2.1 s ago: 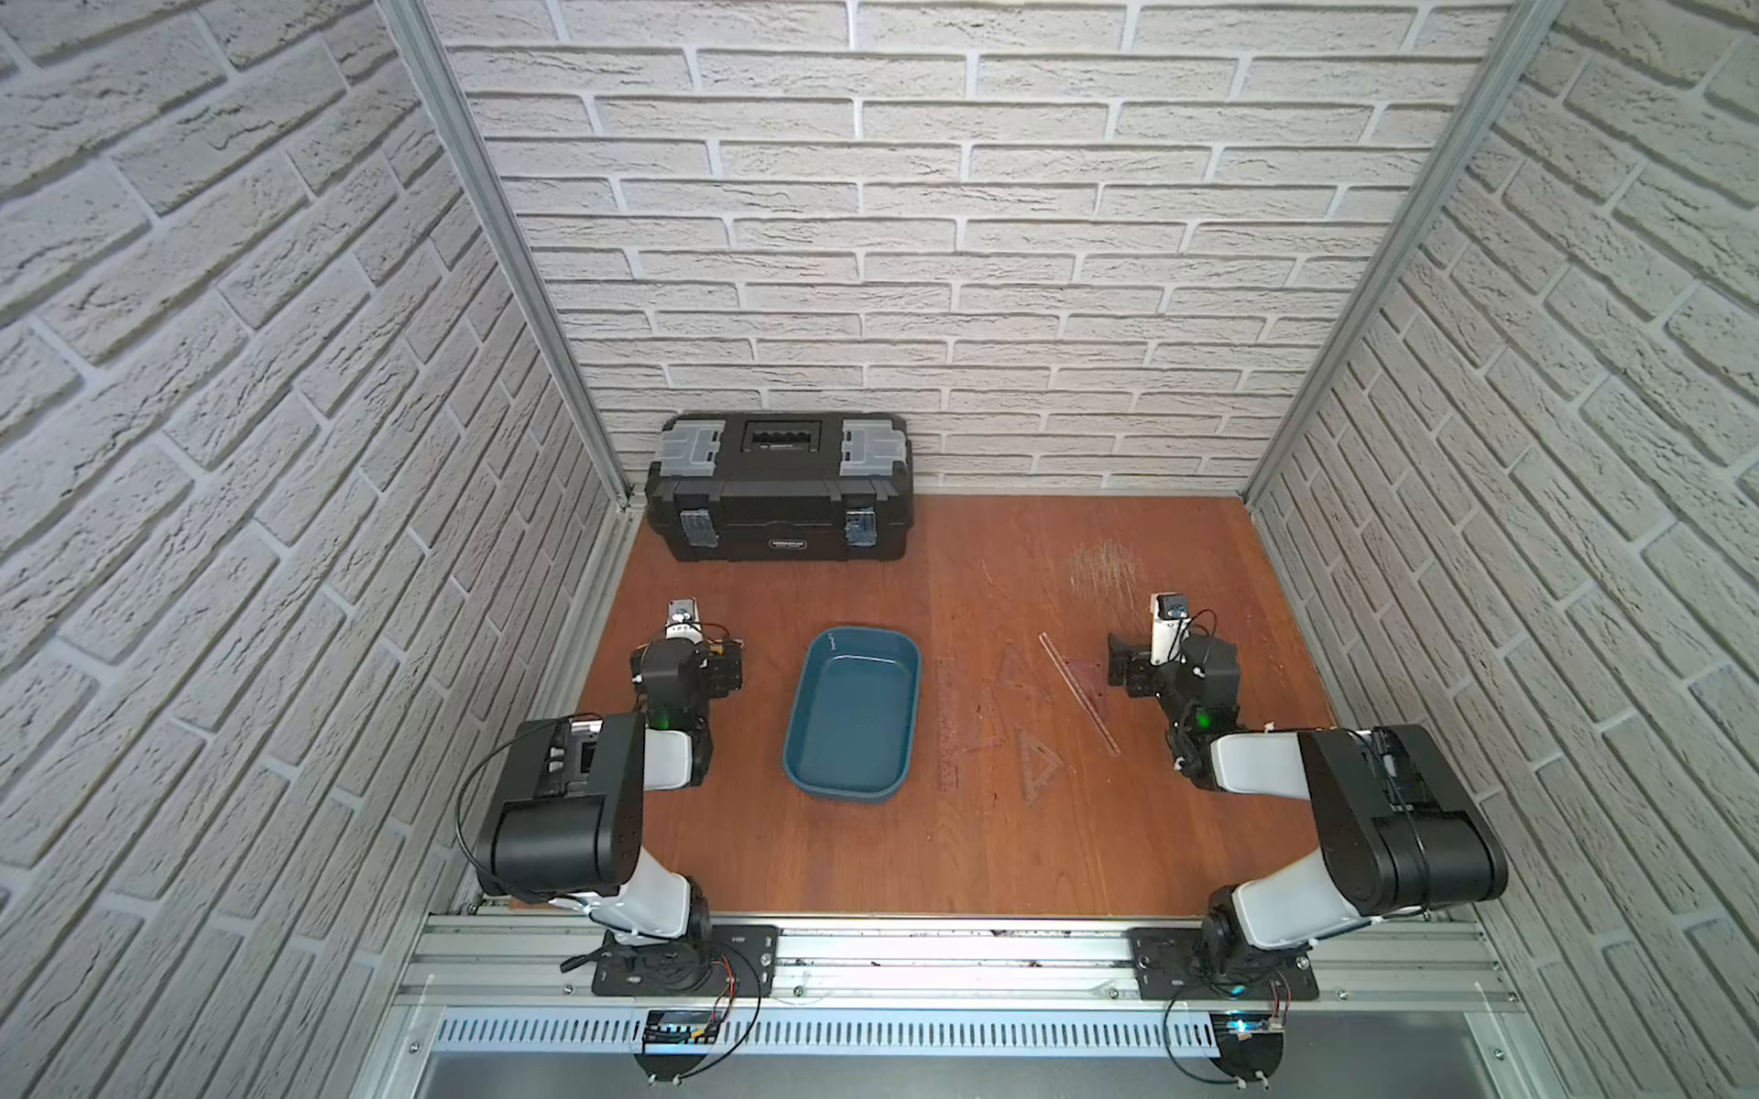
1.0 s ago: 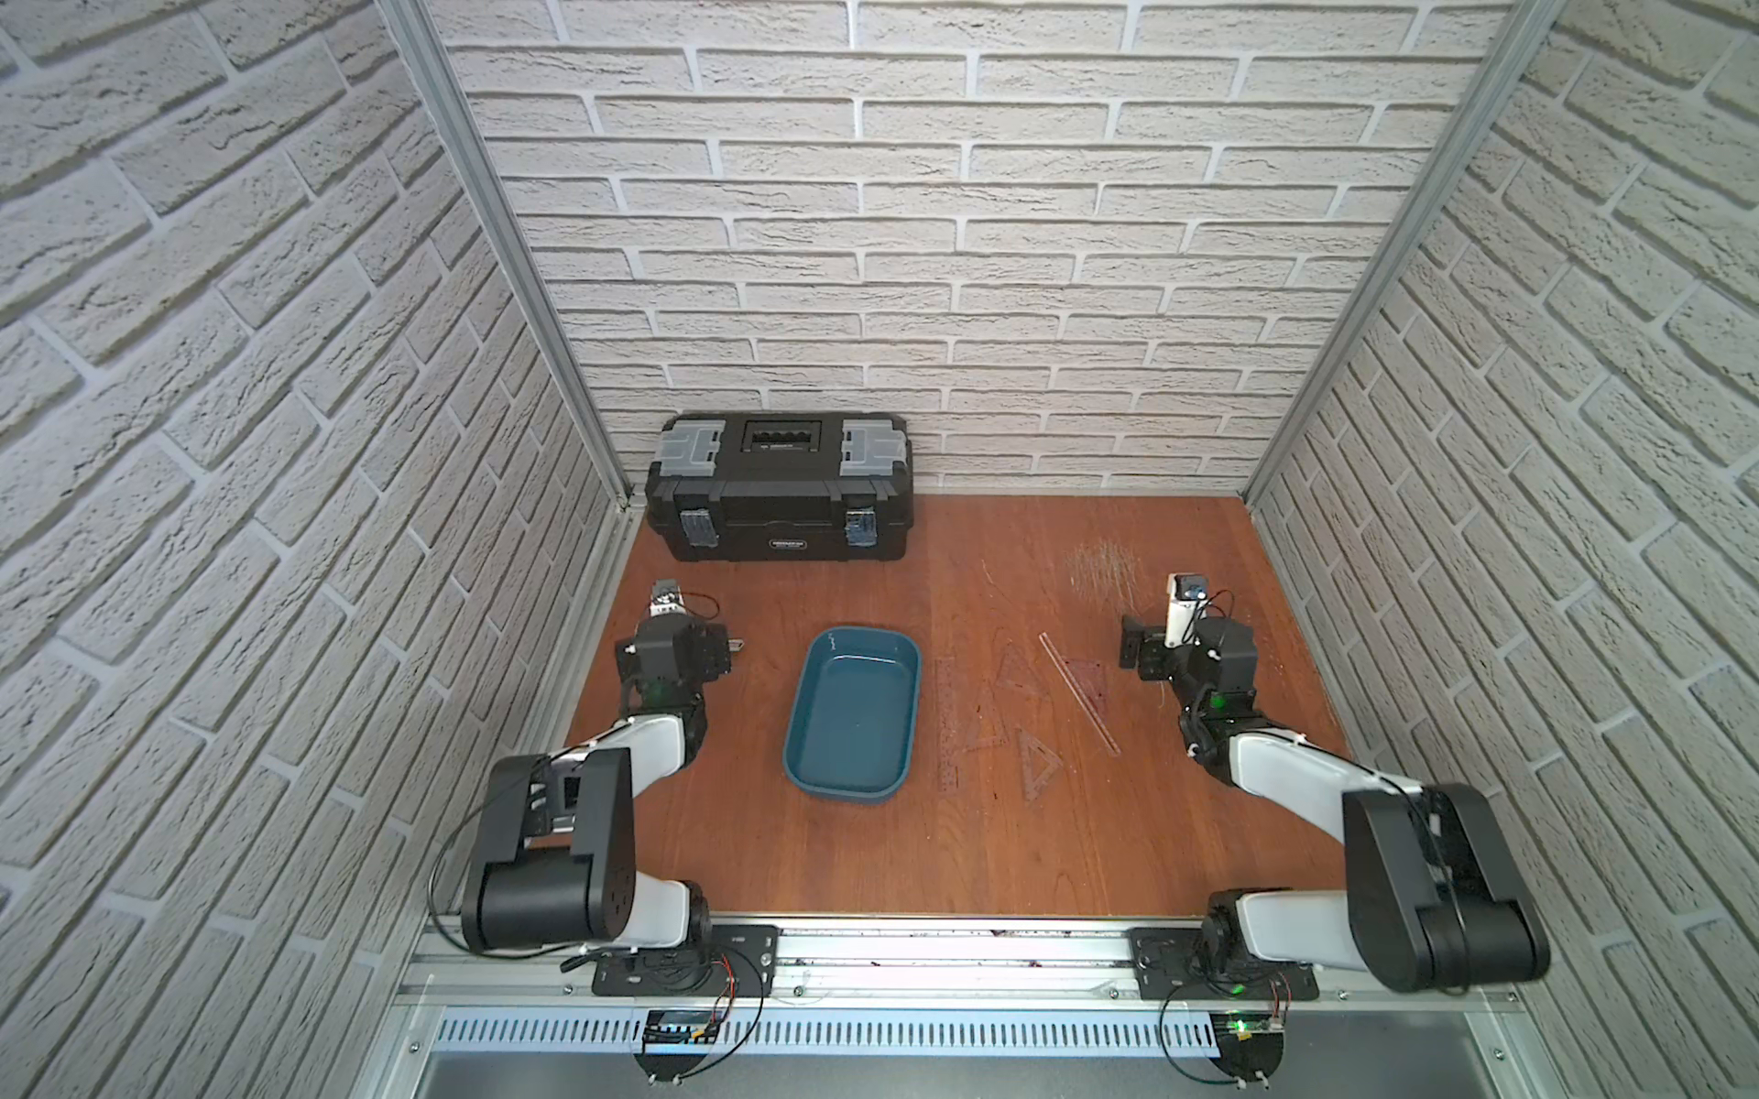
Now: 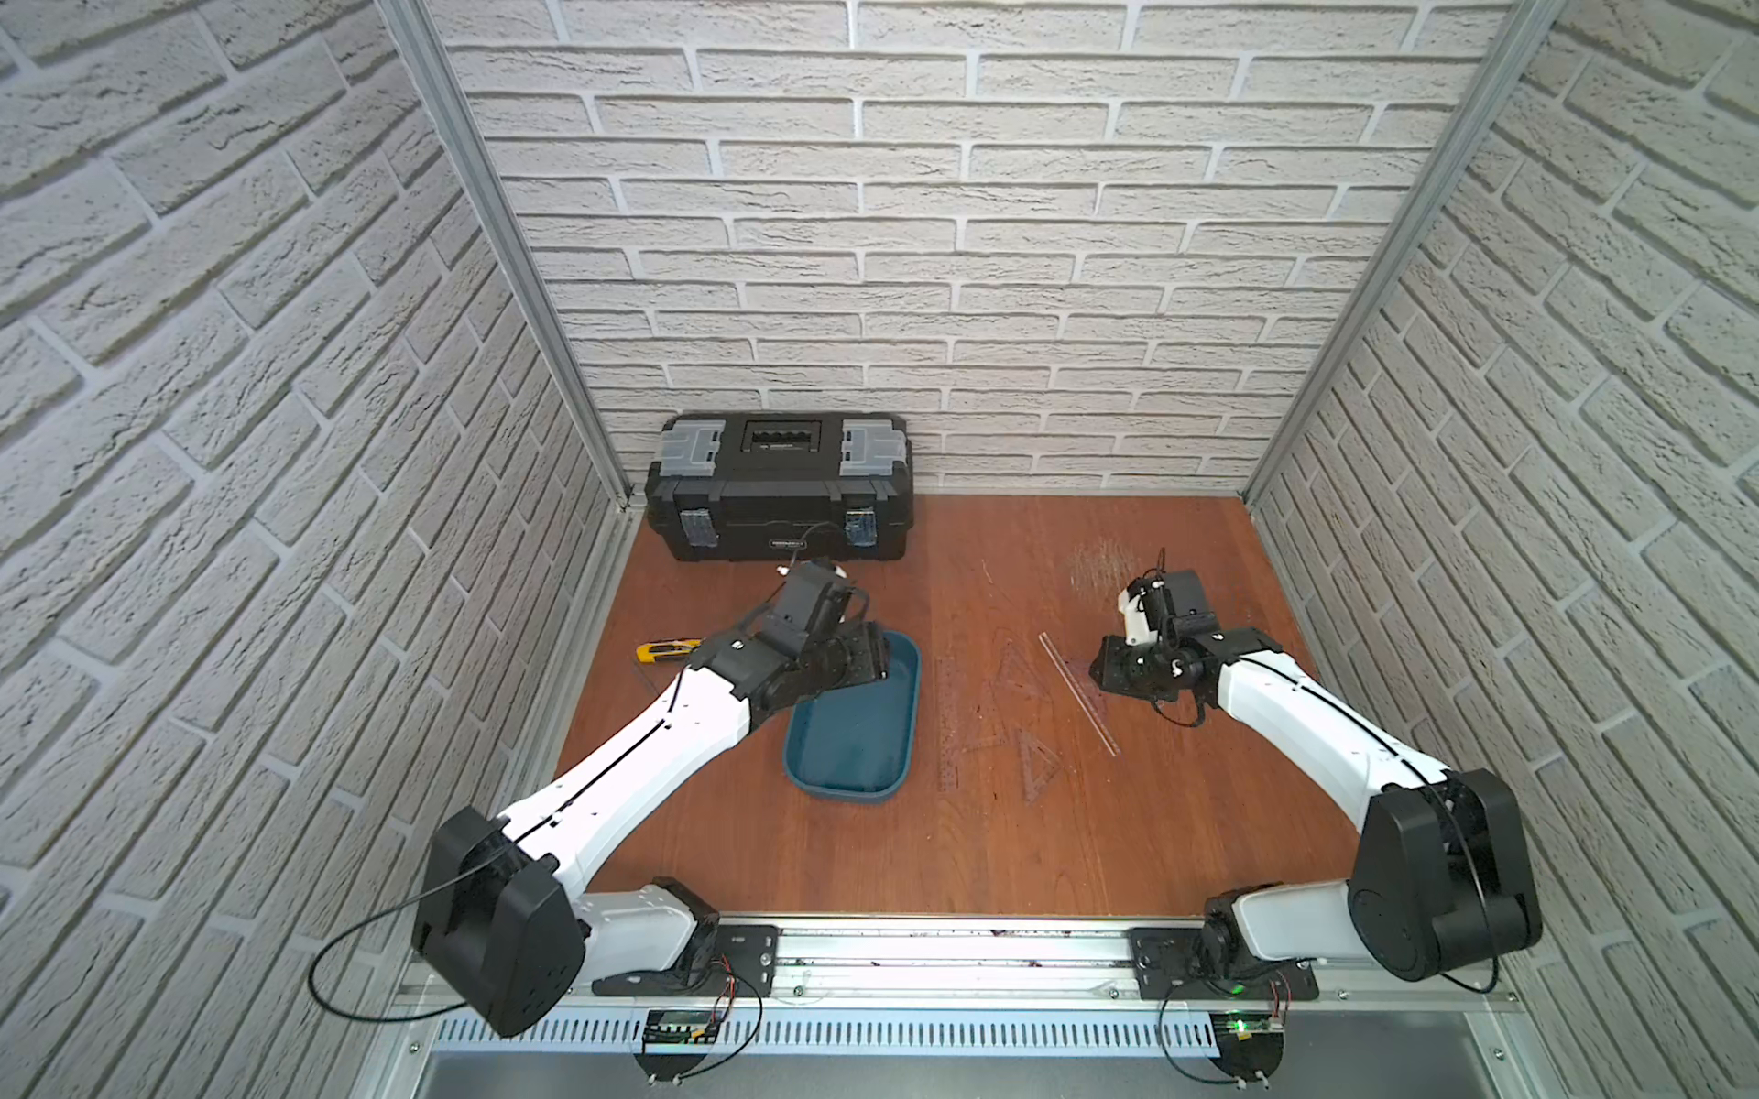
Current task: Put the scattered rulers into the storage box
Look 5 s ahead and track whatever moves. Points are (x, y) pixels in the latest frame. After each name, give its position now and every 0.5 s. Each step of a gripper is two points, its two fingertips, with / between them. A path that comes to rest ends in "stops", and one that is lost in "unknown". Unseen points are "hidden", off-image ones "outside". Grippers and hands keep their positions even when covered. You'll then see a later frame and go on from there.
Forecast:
clear straight ruler: (1077, 692) (1077, 692) (1077, 692) (1076, 692) (1073, 692) (1068, 692) (1067, 690) (1064, 676) (979, 663) (867, 685) (844, 699)
robot's left gripper: (845, 659)/(888, 650) (941, 671)/(984, 671) (975, 677)/(1018, 678) (973, 673)/(1017, 674) (970, 676)/(1014, 678) (964, 677)/(1009, 678) (954, 676)/(999, 677) (939, 667)/(985, 668) (845, 647)/(894, 640) (770, 694)/(819, 677) (768, 700)/(817, 683)
robot's right gripper: (1090, 672)/(1108, 676) (1087, 716)/(1111, 718) (1094, 736)/(1116, 737) (1093, 737)/(1112, 738) (1086, 742)/(1099, 742) (1065, 716)/(1082, 715) (1063, 707)/(1073, 706) (1066, 700)/(1072, 700) (974, 677)/(979, 677) (853, 706)/(857, 707) (832, 713)/(837, 714)

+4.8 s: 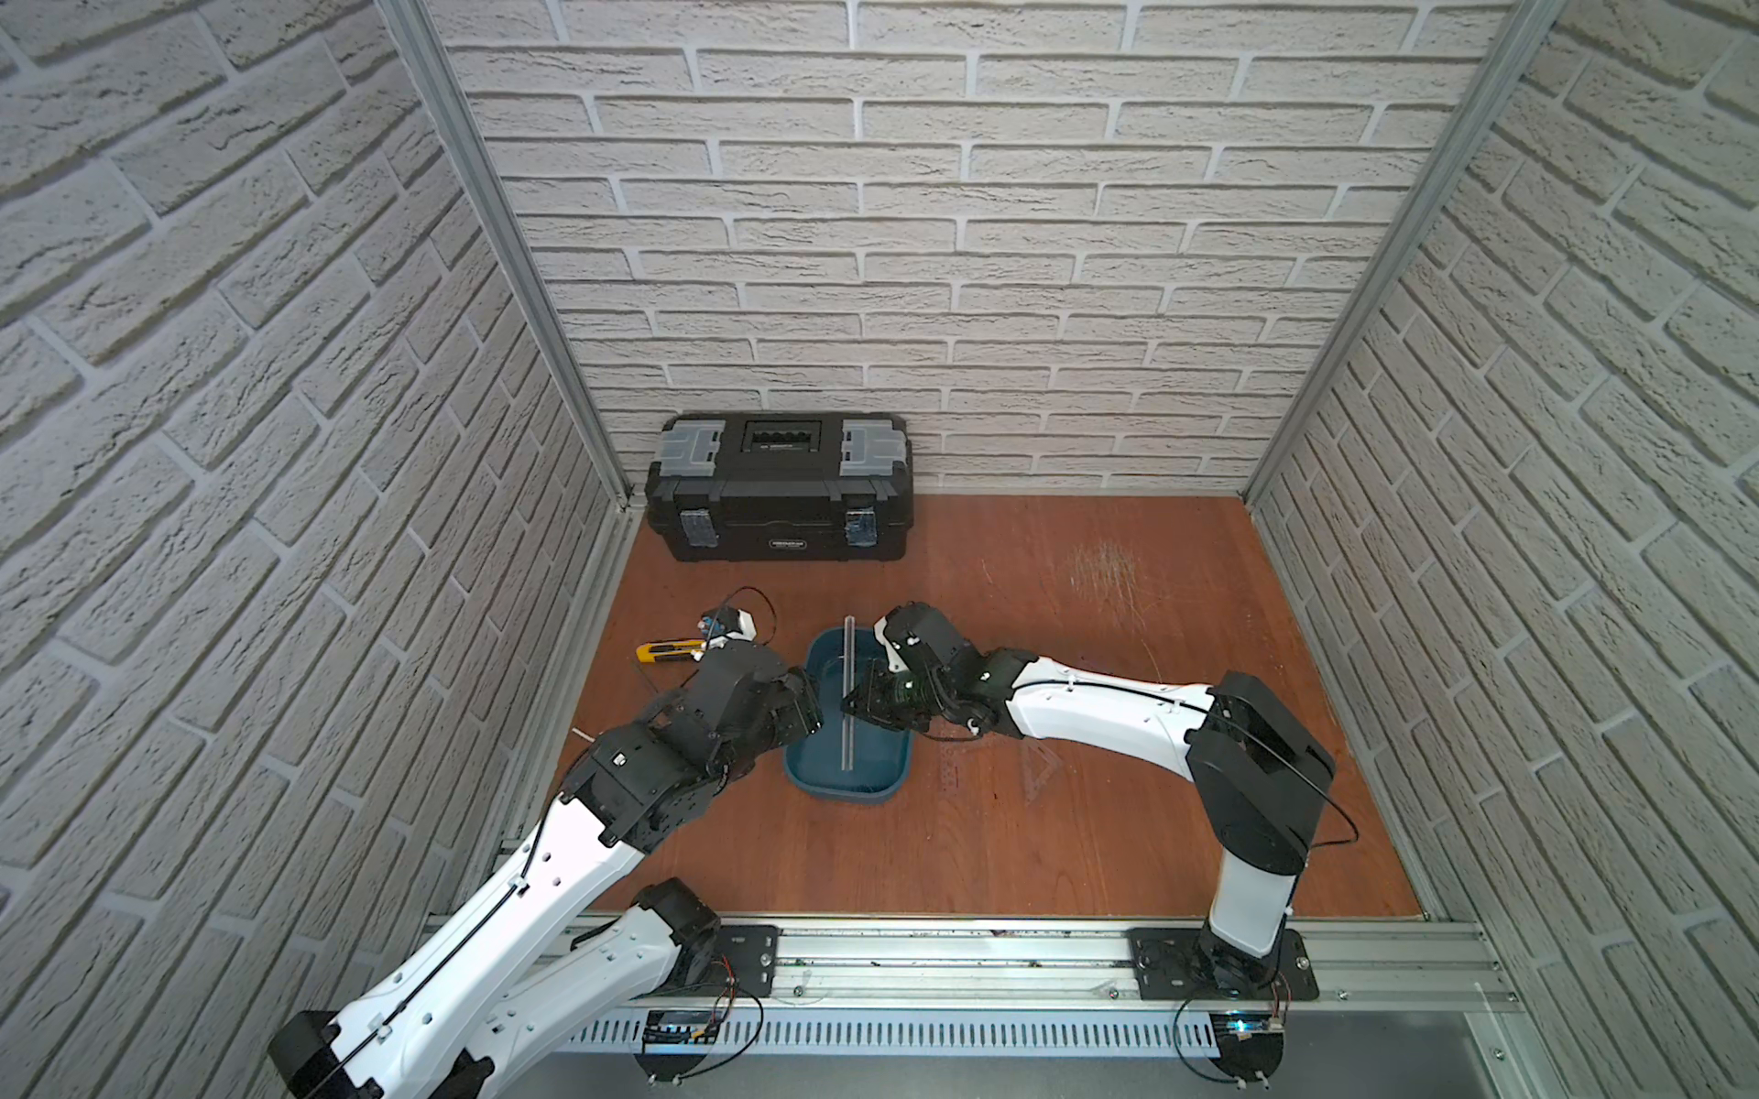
clear straight ruler: (847, 692) (838, 712) (835, 719) (833, 709) (849, 723) (866, 723) (869, 725) (869, 725) (865, 725) (852, 725) (831, 725)
teal storage box: (852, 712) (852, 712) (852, 712) (852, 712) (852, 717) (852, 717) (852, 717) (852, 717) (849, 717) (838, 717) (816, 715)
robot's left gripper: (767, 699)/(815, 682) (768, 700)/(817, 682) (767, 702)/(817, 685) (766, 702)/(817, 685) (767, 700)/(819, 682) (769, 697)/(822, 680) (831, 652)/(878, 641) (917, 671)/(961, 668) (949, 706)/(991, 703) (912, 713)/(954, 708) (878, 706)/(920, 699)
robot's right gripper: (842, 707)/(847, 709) (832, 728)/(837, 729) (832, 733)/(837, 735) (828, 722)/(833, 723) (848, 735)/(853, 735) (845, 715)/(883, 710) (999, 646)/(1040, 646) (1047, 699)/(1079, 703) (1045, 707)/(1076, 711) (1041, 708)/(1070, 712) (1033, 708)/(1060, 712)

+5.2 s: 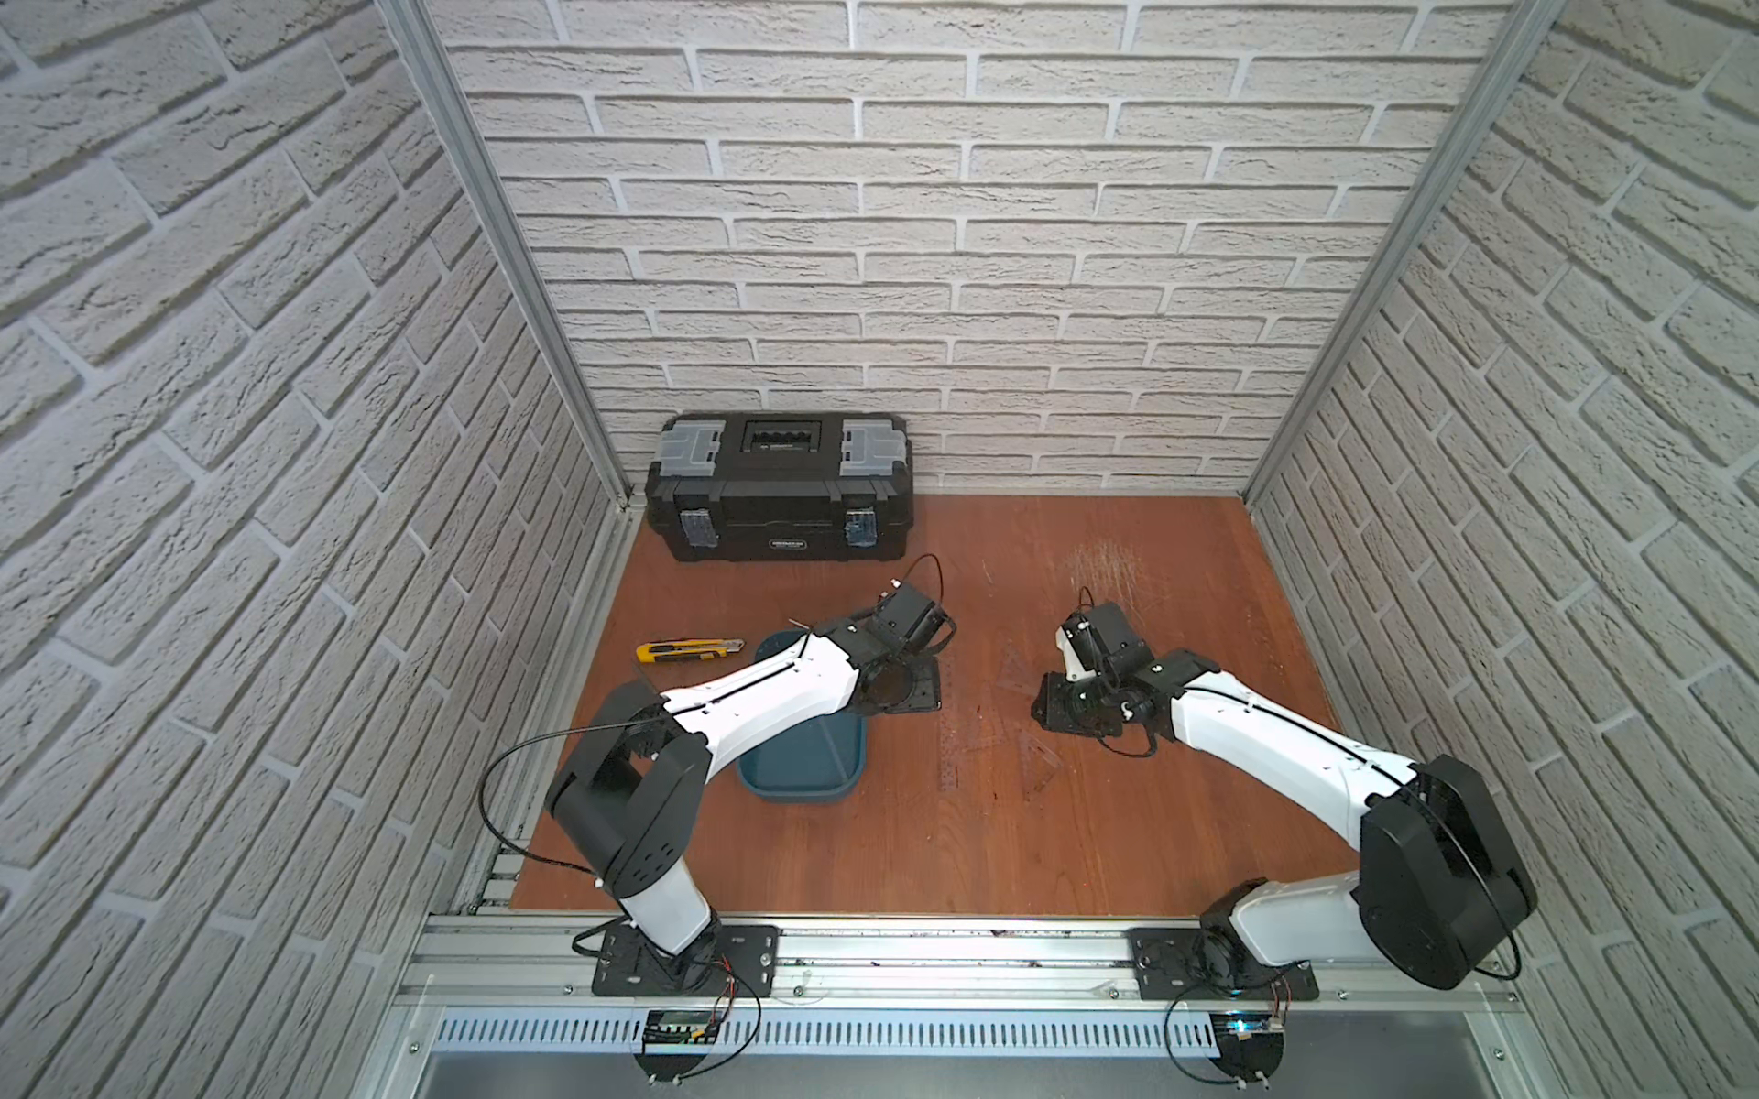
robot's left gripper: (891, 698)/(932, 694) (944, 698)/(976, 701) (970, 707)/(995, 712) (972, 716)/(995, 722) (974, 715)/(995, 722) stops

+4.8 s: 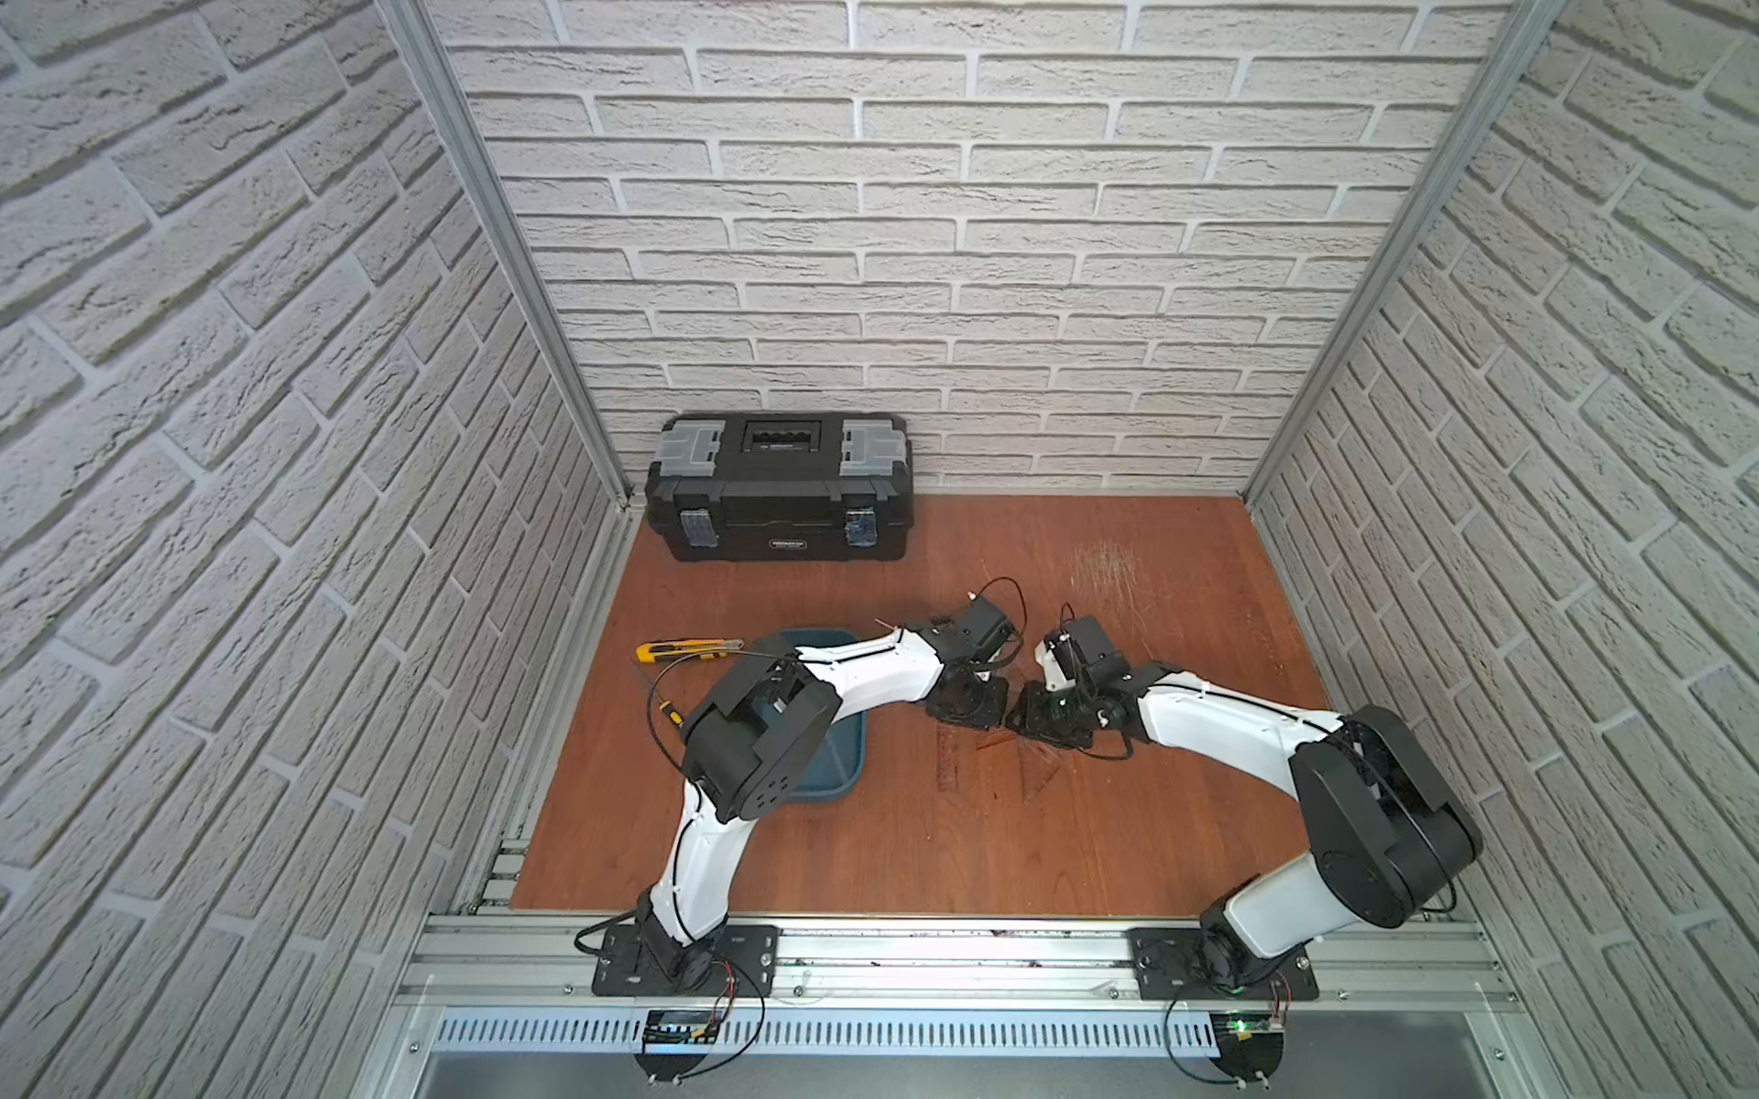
clear narrow triangle ruler: (989, 723) (989, 723) (990, 722) (992, 718) (985, 699) (929, 675) (846, 693) (798, 717) (795, 729) stops
robot's left gripper: (985, 723)/(995, 725) (985, 723)/(994, 724) (985, 722)/(995, 723) (979, 718)/(1000, 721) (954, 679)/(985, 685) (873, 653)/(907, 655) (771, 700)/(807, 691) (747, 723)/(784, 711) (749, 724)/(786, 711) (753, 724)/(789, 711) (803, 702)/(838, 696)
robot's right gripper: (1007, 723)/(1025, 729) (1001, 718)/(1017, 724) (1003, 721)/(1012, 725) (1002, 719)/(1003, 720) (1003, 695)/(1004, 696) (942, 657)/(943, 658) (848, 692)/(849, 692) (800, 720)/(801, 720) (786, 719)/(810, 718) (799, 697)/(833, 693) (908, 680)/(944, 678)

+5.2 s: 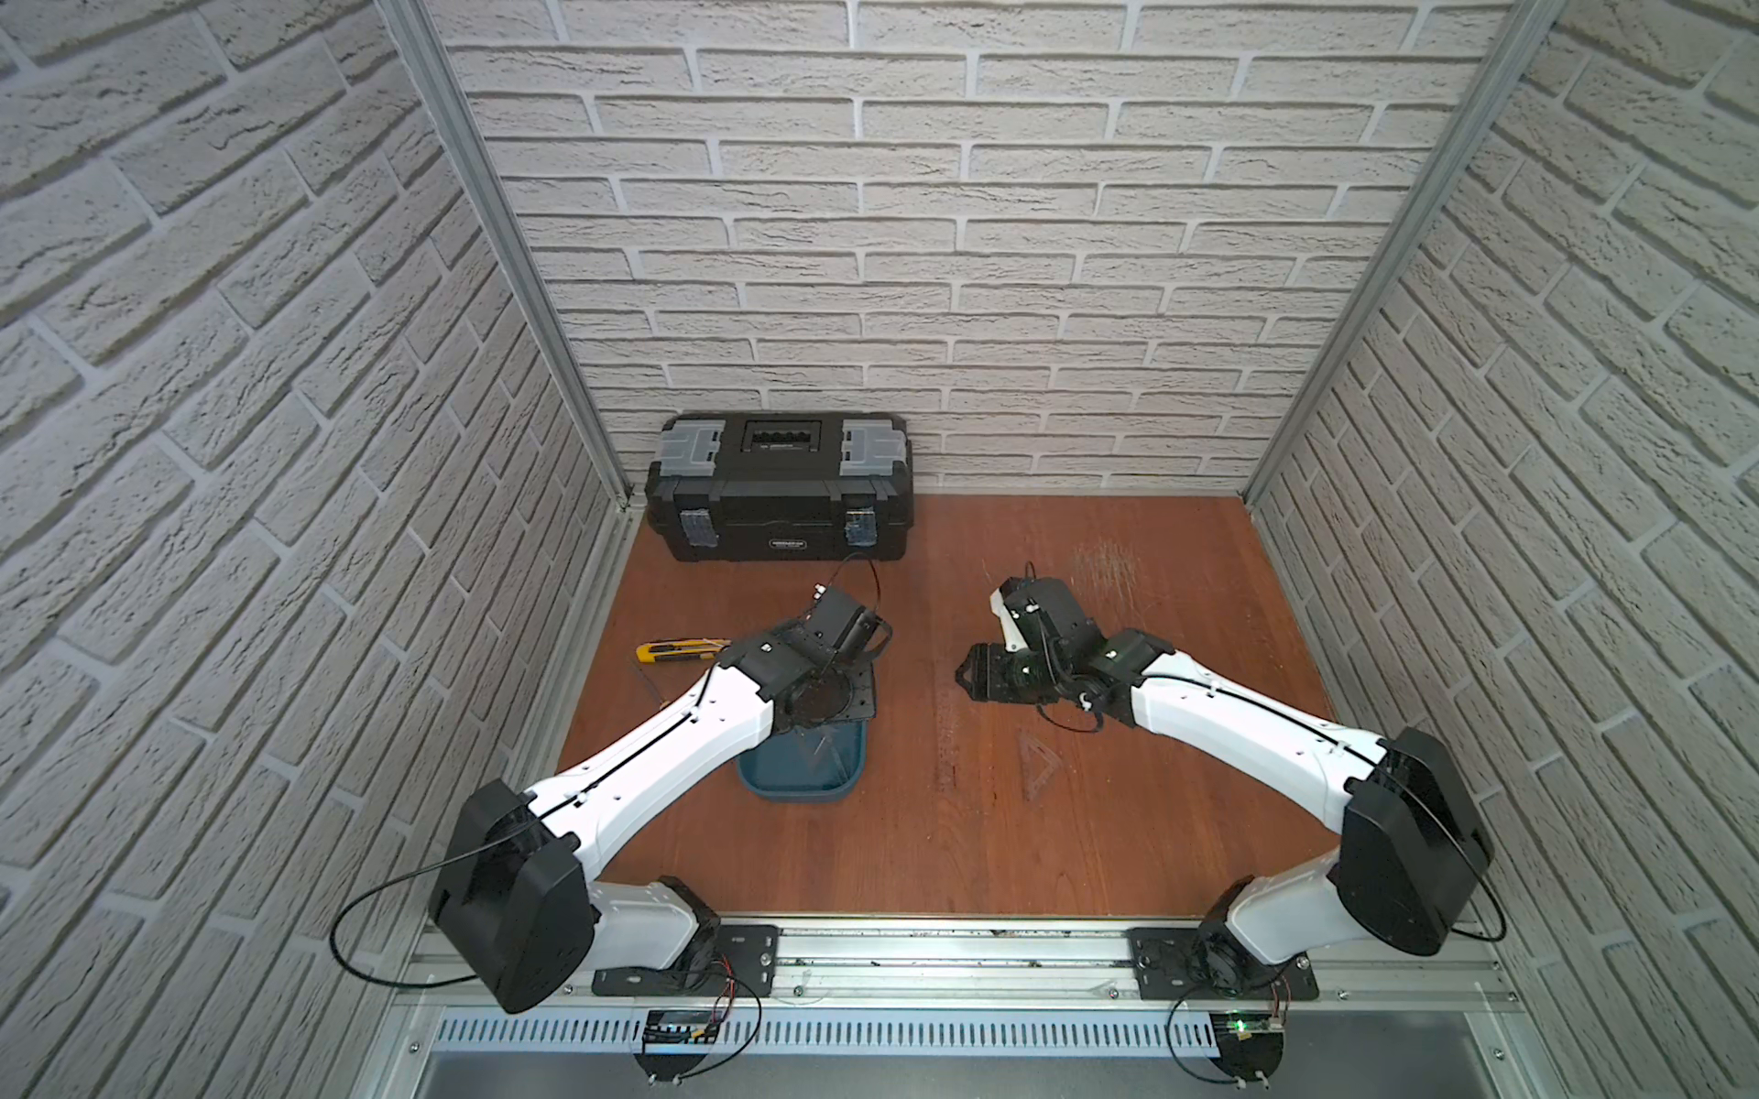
robot's left gripper: (834, 700)/(868, 696) (906, 708)/(936, 707) (943, 709)/(970, 709) (969, 721)/(996, 720) (1004, 752)/(1034, 752) (1012, 763)/(1040, 765) (1015, 762)/(1042, 765) (1017, 764)/(1041, 769) (1018, 766)/(1035, 769) stops
robot's right gripper: (956, 678)/(990, 680) (1035, 708)/(1068, 715) (1054, 718)/(1080, 724) (1052, 732)/(1079, 739) (1068, 748)/(1102, 758) (1079, 759)/(1113, 769) (1080, 763)/(1113, 774) (1089, 768)/(1122, 780) (1095, 772)/(1127, 785) (1074, 780)/(1106, 795) (1052, 771)/(1083, 786)

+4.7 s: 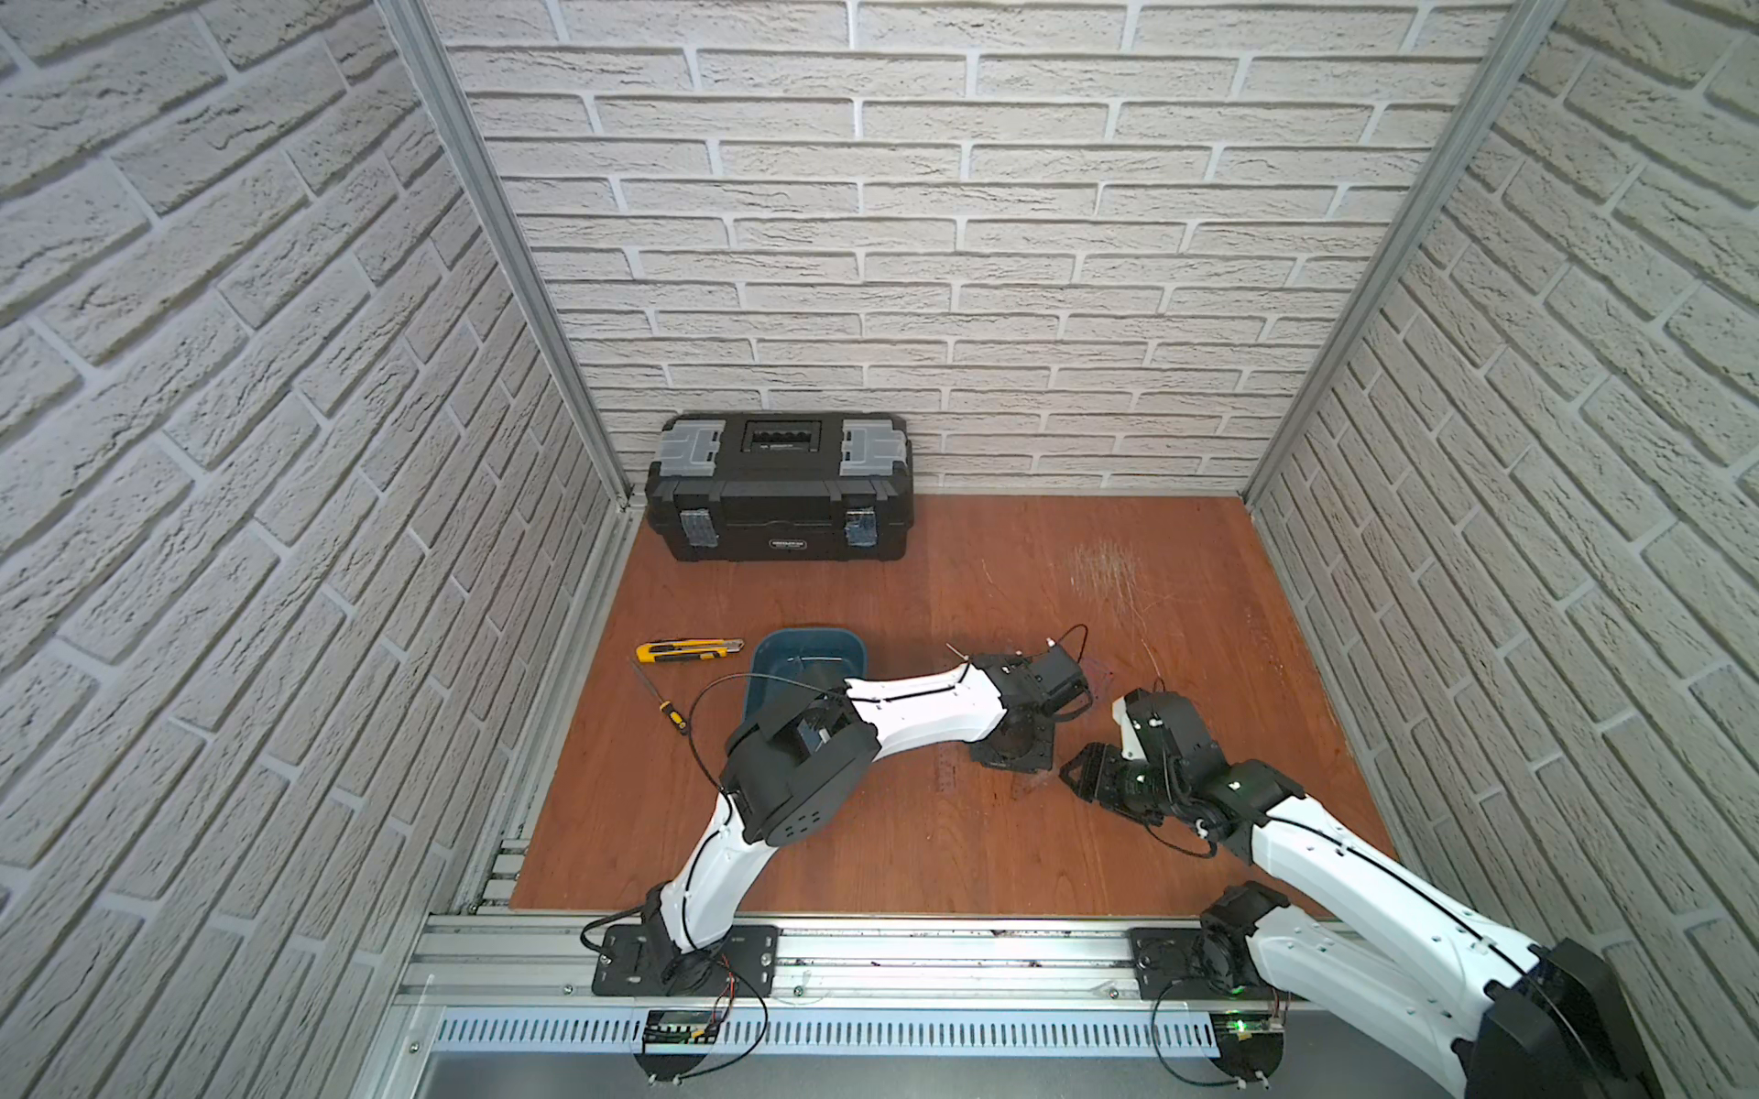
robot's right gripper: (1062, 774)/(1093, 788) (1054, 765)/(1084, 780) (1070, 771)/(1101, 785) (1076, 778)/(1107, 792) (1080, 779)/(1110, 793) (1080, 779)/(1110, 794) (1073, 785)/(1105, 802) (1062, 778)/(1089, 793) (1049, 759)/(1069, 771) (1038, 752)/(1052, 761) (1039, 750)/(1041, 752)

